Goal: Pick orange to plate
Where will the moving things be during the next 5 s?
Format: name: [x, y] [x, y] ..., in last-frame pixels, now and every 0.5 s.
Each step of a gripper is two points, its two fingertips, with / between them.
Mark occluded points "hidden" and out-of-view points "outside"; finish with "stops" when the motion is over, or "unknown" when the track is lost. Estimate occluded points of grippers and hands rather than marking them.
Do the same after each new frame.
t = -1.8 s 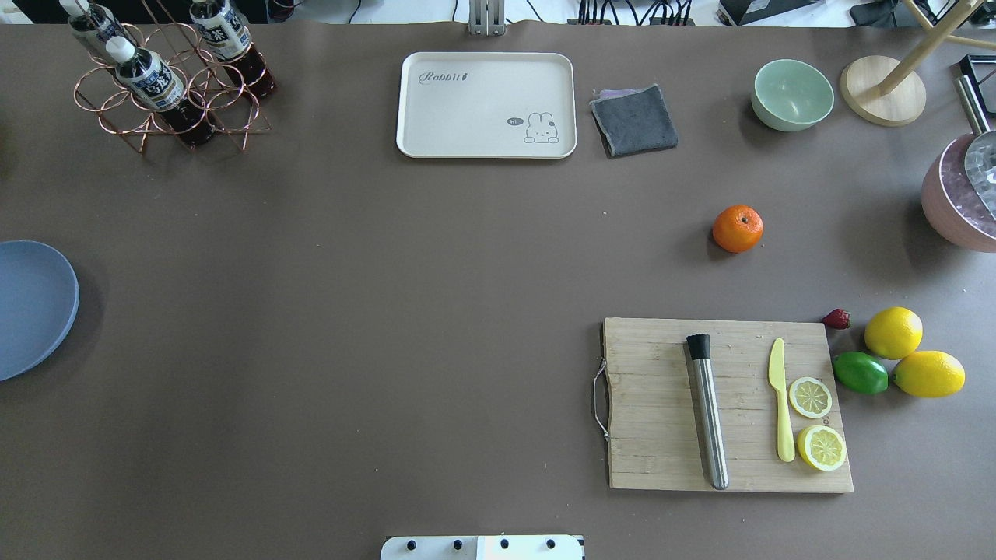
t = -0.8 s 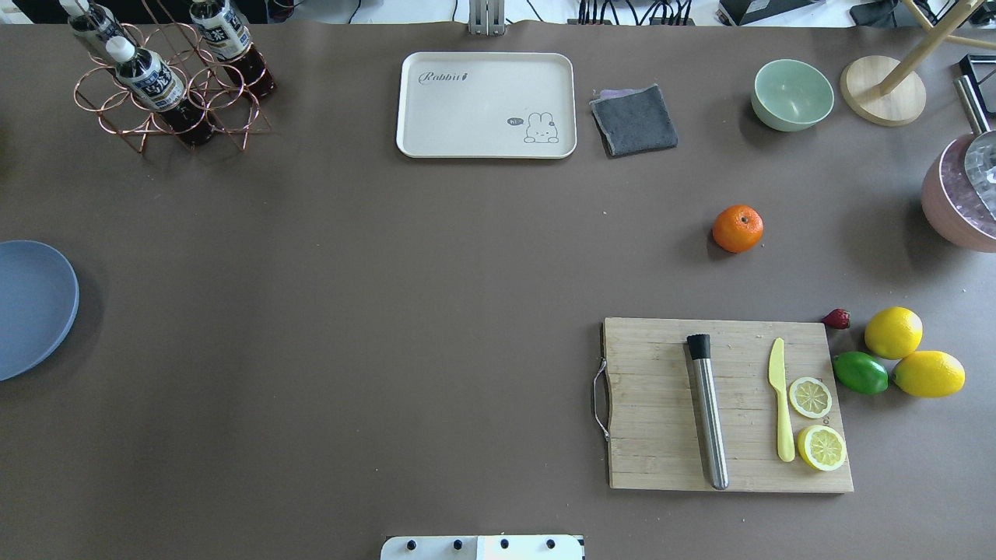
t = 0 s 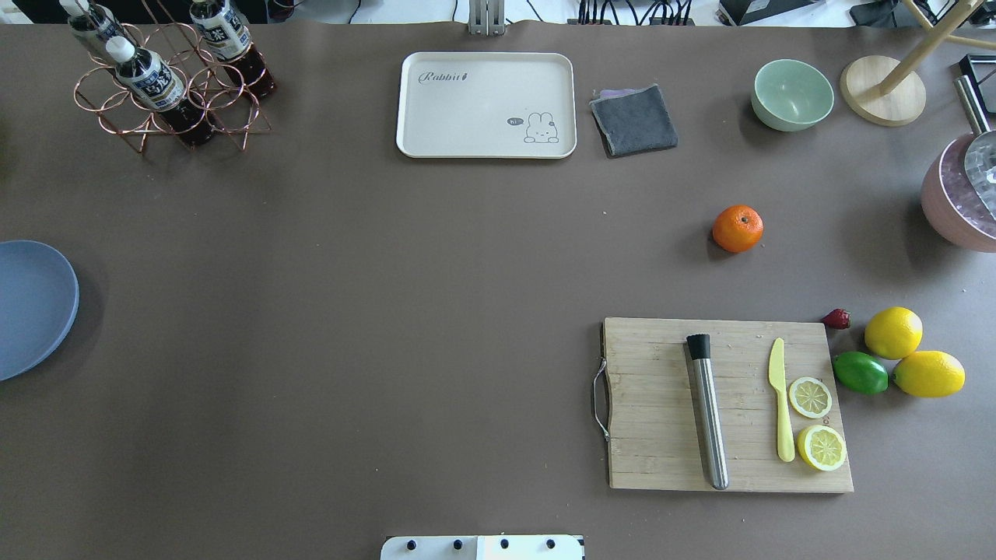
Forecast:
robot's right gripper: outside outside outside outside outside outside outside outside [980, 233]/outside [959, 227]/outside [955, 227]/outside

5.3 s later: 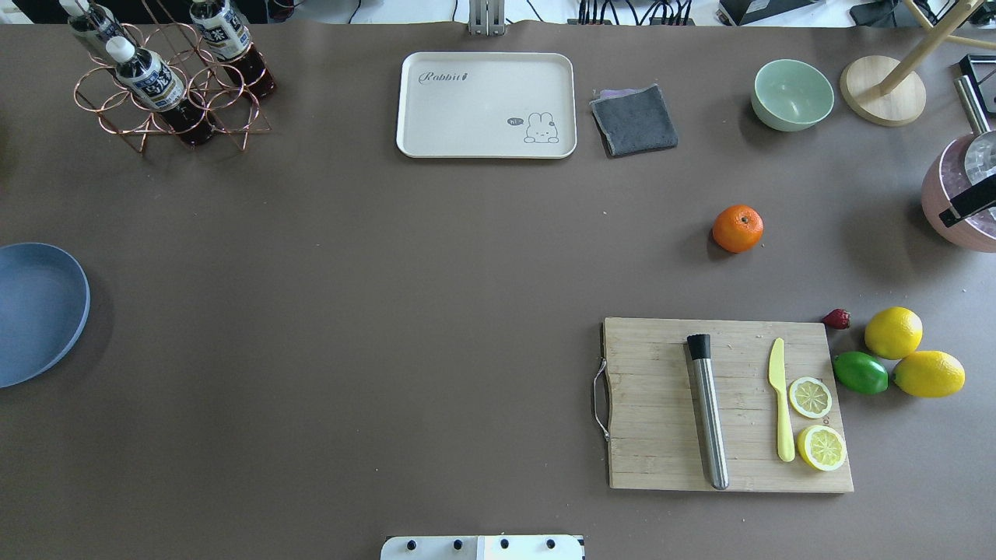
blue plate: [11, 316] [131, 260] [274, 242] [417, 253] [457, 275] [473, 290] [478, 295] stops
orange: [738, 229] [738, 229] [738, 229] [738, 229] [738, 229] [729, 226] [690, 214] [583, 248] [490, 294] [481, 303] [484, 306]
robot's left gripper: outside [50, 252]/[52, 252] [213, 240]/[215, 239] [358, 270]/[360, 269] [393, 295]/[396, 294] [404, 304]/[406, 304] [378, 287]/[407, 278] [221, 228]/[271, 221] [150, 216]/[200, 214] stops
robot's right gripper: [946, 219]/outside [893, 206]/[949, 199] [787, 210]/[843, 206] [741, 207]/[794, 202] [711, 217]/[763, 211] [708, 227]/[759, 221] [677, 210]/[719, 206] [529, 257]/[575, 259] [455, 293]/[502, 296] [459, 300]/[505, 302] [459, 288]/[517, 290]

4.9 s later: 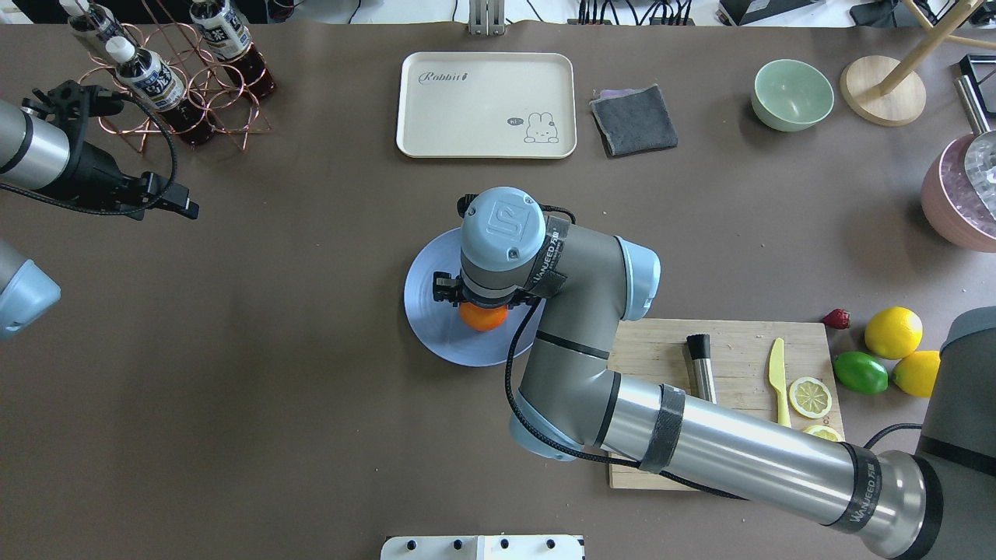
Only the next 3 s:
robot's left gripper: [147, 215]/[196, 214] [87, 188]/[138, 184] outside outside outside outside outside
robot's right gripper: [457, 295]/[514, 297] [570, 220]/[629, 223] [882, 197]/[937, 187] outside outside stops

